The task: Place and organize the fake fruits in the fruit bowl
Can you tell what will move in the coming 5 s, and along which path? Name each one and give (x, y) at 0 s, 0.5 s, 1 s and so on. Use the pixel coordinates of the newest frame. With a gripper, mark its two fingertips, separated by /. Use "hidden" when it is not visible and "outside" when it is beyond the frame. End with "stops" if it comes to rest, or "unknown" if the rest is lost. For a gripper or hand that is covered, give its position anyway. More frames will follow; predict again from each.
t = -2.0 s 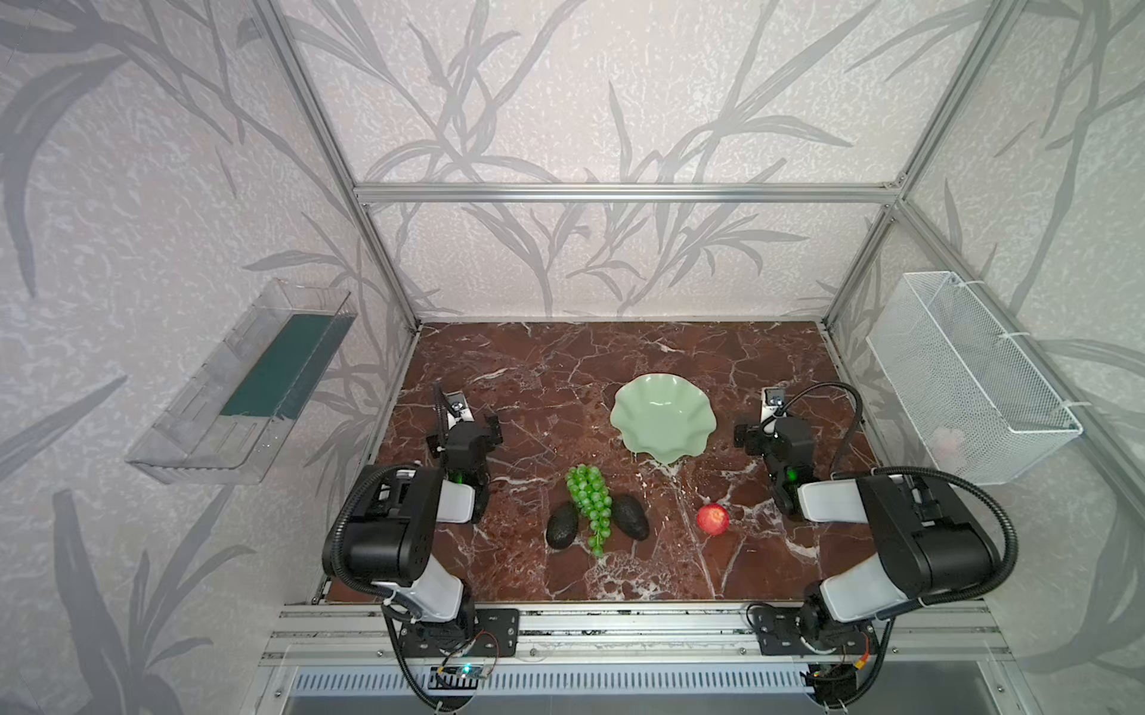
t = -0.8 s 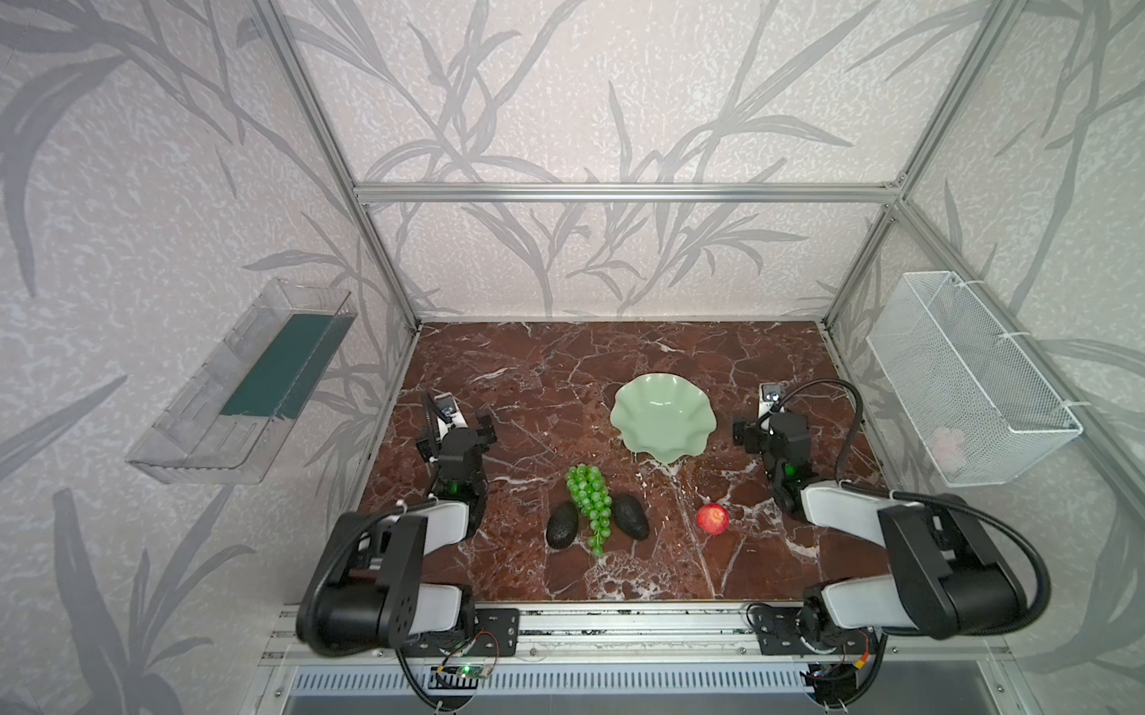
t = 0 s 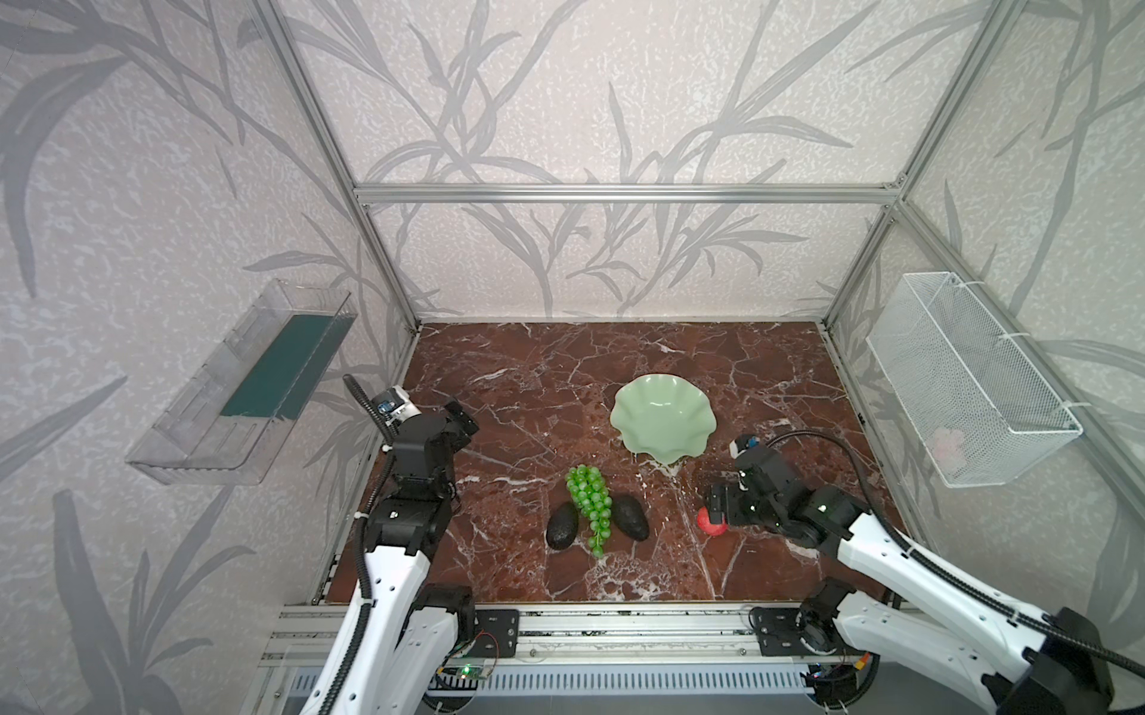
red apple: (712, 518) hidden hidden (678, 415) hidden hidden (658, 413) stops
robot's left gripper: (413, 425)/(453, 398) (418, 435)/(458, 408) (417, 436)/(458, 409) (417, 440)/(458, 413) (418, 447)/(458, 419) (421, 454)/(462, 426) (450, 456)/(488, 434) (516, 484)/(554, 478) (541, 512)/(581, 514) (547, 524)/(578, 527) (546, 506)/(571, 508)
robot's right gripper: (705, 496)/(746, 494) (701, 517)/(738, 518) (708, 510)/(732, 510) (678, 428)/(700, 422) (656, 409)/(676, 402) (645, 418)/(665, 409) (639, 408)/(674, 396) (660, 396)/(702, 388) (669, 402)/(710, 396) (675, 402)/(716, 398) (679, 405)/(719, 402)

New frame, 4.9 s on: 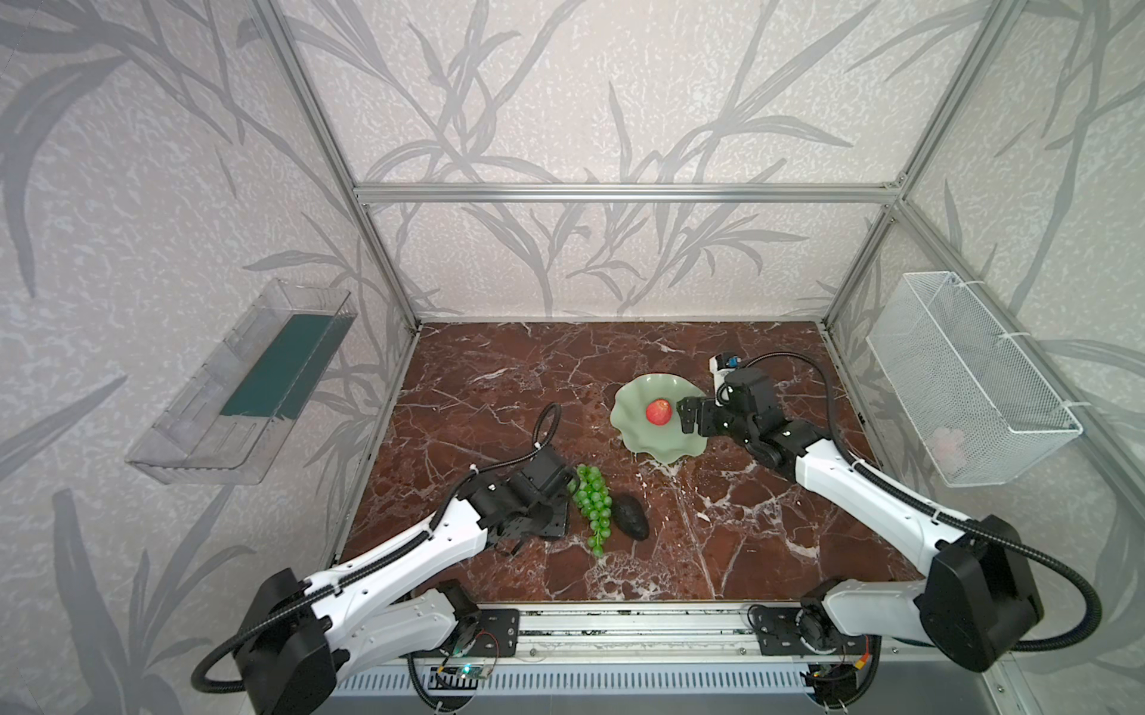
dark avocado: (630, 517) (630, 517) (630, 517) (630, 517) (630, 517) (630, 517) (630, 517) (630, 517) (656, 486) (677, 434) (675, 425)
robot's left gripper: (543, 516)/(569, 517) (600, 424)/(625, 428) (634, 410)/(657, 413) (637, 418)/(660, 420) (632, 415)/(663, 416) (567, 379)/(607, 378) (484, 426)/(531, 415) (478, 430)/(525, 417) stops
robot's right gripper: (678, 405)/(719, 402) (698, 400)/(740, 398) (717, 412)/(761, 412) (720, 412)/(763, 412) (720, 413)/(763, 413) (672, 458)/(708, 442) (625, 517)/(656, 493) (619, 524)/(641, 507) (644, 498)/(663, 485) (670, 435)/(690, 426) (662, 417)/(681, 409)

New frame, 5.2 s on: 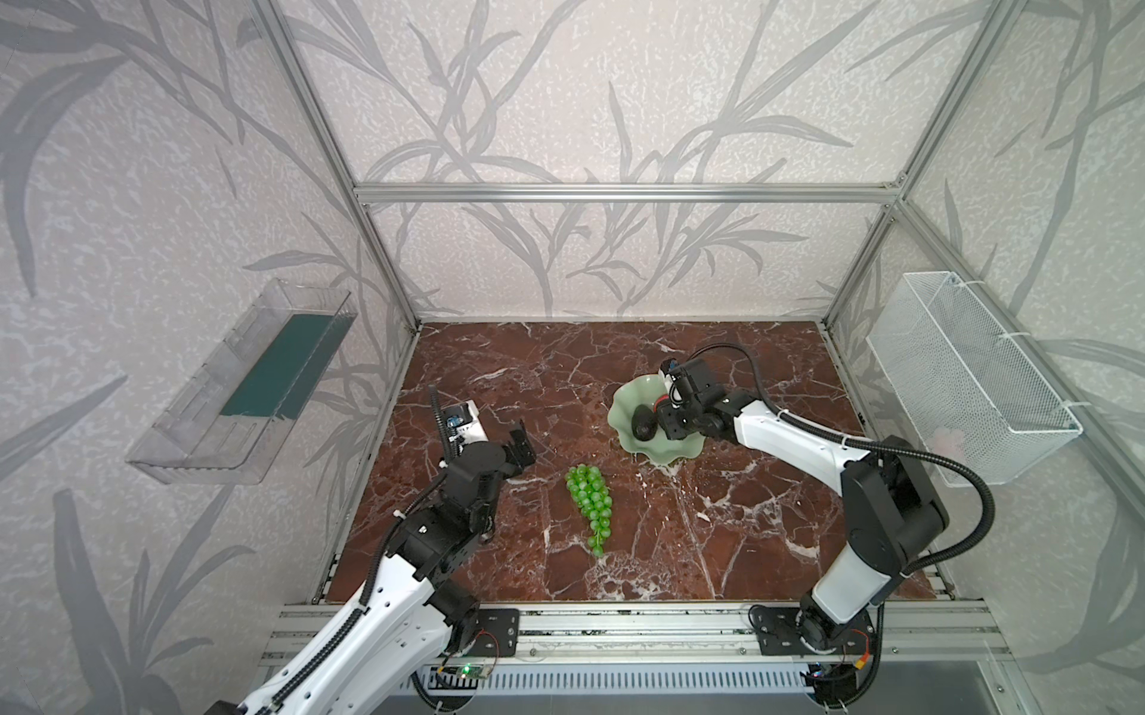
green grape bunch: (590, 504) (590, 504) (590, 504) (590, 504) (591, 504) (592, 504) (590, 500) (584, 474) (607, 435) (648, 413) (649, 418)
robot's left gripper: (475, 437)/(521, 422) (481, 441)/(526, 426) (513, 455)/(551, 443) (555, 486)/(598, 480) (569, 491)/(611, 486) (578, 483)/(613, 477) (588, 476)/(603, 473) (579, 460)/(594, 458) (609, 417)/(625, 419) (649, 392)/(663, 395) (651, 395)/(671, 398)
robot's right gripper: (661, 419)/(680, 412) (658, 430)/(681, 421) (659, 406)/(698, 394) (675, 428)/(714, 417) (677, 429)/(717, 417) (680, 428)/(720, 416) (680, 428)/(721, 416) (681, 426)/(722, 414) (694, 420)/(737, 411) (713, 427)/(757, 421) (717, 431)/(760, 426)

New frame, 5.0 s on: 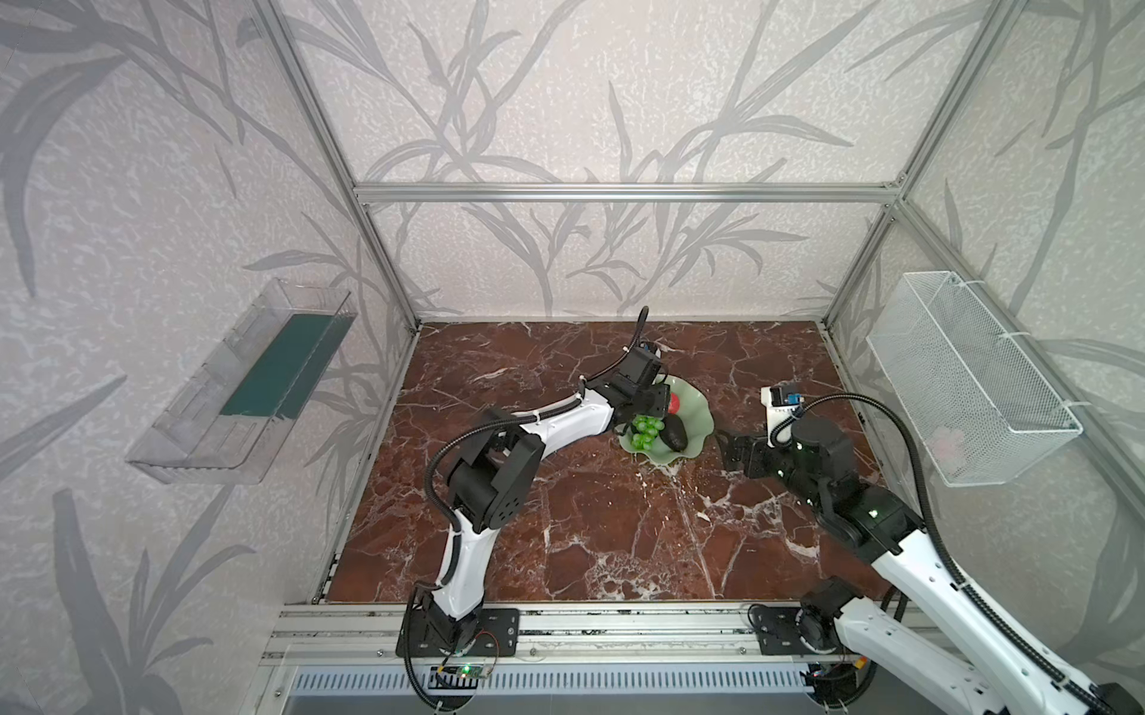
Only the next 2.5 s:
robot's left gripper: (651, 395)/(671, 398) (637, 387)/(676, 392) (543, 373)/(592, 377) (430, 446)/(476, 431) (440, 430)/(483, 419) (436, 424)/(479, 411)
robot's right gripper: (717, 431)/(760, 426) (715, 431)/(758, 425) (706, 432)/(748, 426) (755, 432)/(803, 436) (740, 425)/(783, 422) (731, 421)/(773, 415)

